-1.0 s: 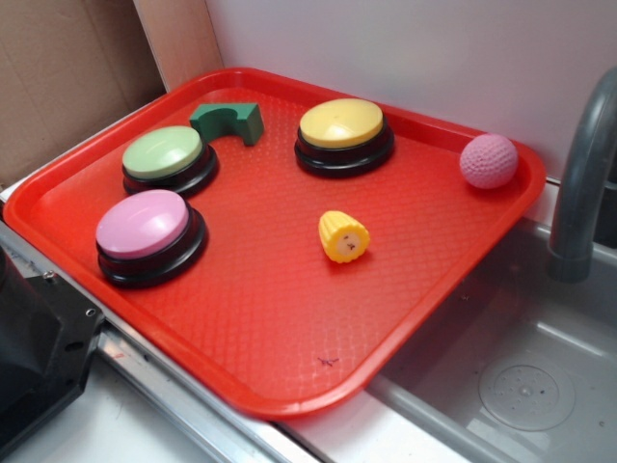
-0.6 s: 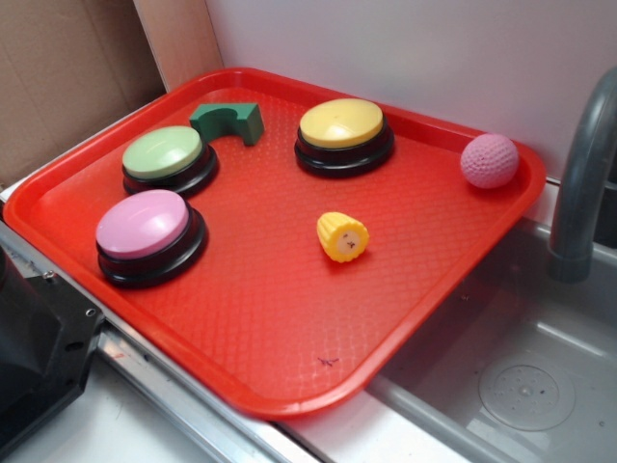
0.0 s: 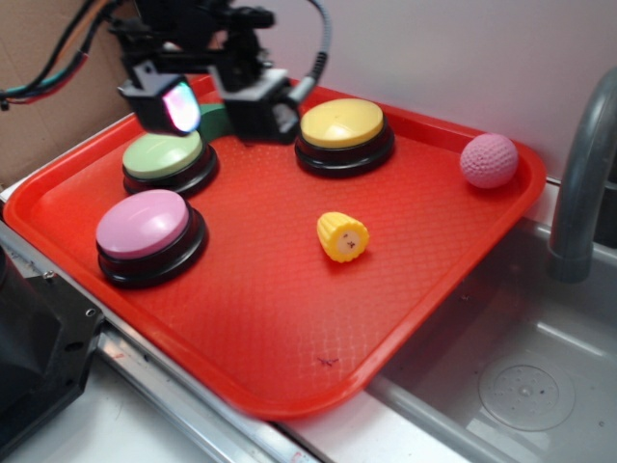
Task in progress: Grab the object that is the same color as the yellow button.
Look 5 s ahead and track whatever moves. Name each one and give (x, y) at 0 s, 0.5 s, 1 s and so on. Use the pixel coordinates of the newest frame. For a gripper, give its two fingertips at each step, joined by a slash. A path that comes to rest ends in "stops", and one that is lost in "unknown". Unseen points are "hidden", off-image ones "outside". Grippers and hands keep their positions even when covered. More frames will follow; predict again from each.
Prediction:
yellow toy corn: (343, 236) (343, 248) (342, 304) (323, 329) stops
robot's right gripper: (192, 134)/(269, 136) (258, 200)/(337, 197) (300, 247)/(364, 251) (292, 232)/(325, 237) (260, 149)/(301, 179) (220, 198)/(291, 235) (229, 236)/(302, 250) (249, 246)/(321, 265) (260, 274)/(312, 320) (289, 285)/(311, 352) (324, 298)/(323, 372)

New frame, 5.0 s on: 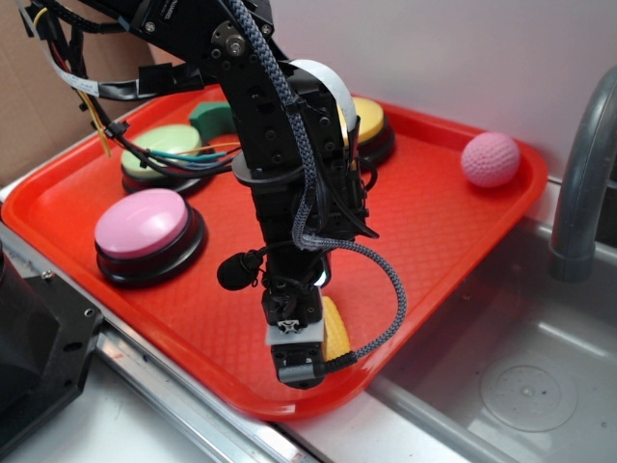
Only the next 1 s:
yellow toy corn: (320, 331) (321, 320) (317, 302)
robot's right gripper: (324, 298)/(323, 372) (323, 305)/(325, 377) (302, 287)/(314, 336)

